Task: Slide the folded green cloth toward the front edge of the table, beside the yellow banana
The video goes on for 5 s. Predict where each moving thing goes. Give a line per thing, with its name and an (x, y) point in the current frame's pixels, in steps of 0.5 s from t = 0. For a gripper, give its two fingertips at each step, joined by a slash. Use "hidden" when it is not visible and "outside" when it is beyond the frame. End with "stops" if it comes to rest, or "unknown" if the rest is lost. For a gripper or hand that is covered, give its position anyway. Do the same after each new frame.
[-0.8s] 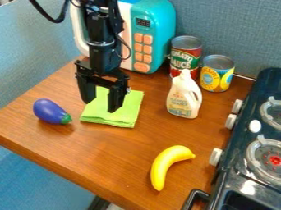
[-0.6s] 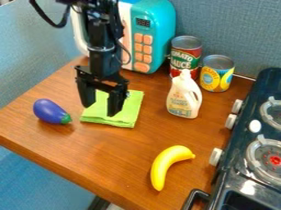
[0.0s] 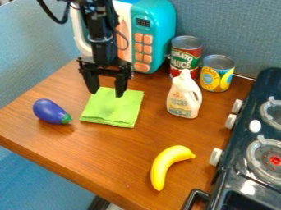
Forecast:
folded green cloth: (113, 107) (113, 109) (111, 122) (110, 135) (109, 142) stops
black robot gripper: (94, 93)/(119, 96) (107, 103)/(132, 108) (106, 116)/(130, 122) (105, 129)/(129, 136) (103, 133)/(128, 141) (88, 115)/(113, 122) (58, 95)/(82, 104) (43, 96)/(66, 107) (43, 98)/(67, 108) stops

